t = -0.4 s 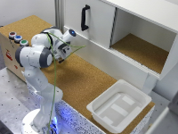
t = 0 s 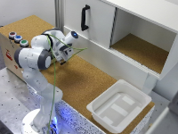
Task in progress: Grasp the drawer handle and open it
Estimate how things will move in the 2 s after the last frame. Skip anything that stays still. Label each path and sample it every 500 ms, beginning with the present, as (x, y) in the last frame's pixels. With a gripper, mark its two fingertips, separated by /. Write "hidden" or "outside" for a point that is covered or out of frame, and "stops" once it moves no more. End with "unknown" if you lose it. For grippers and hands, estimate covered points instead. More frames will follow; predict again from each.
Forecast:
wooden drawer with black handle: (39, 53) (41, 54) (42, 55) (44, 56) (45, 57)
robot gripper: (50, 56)/(51, 58) (51, 57)/(52, 59) (52, 58)/(53, 60) (53, 59)/(54, 62) (55, 61)/(56, 63)

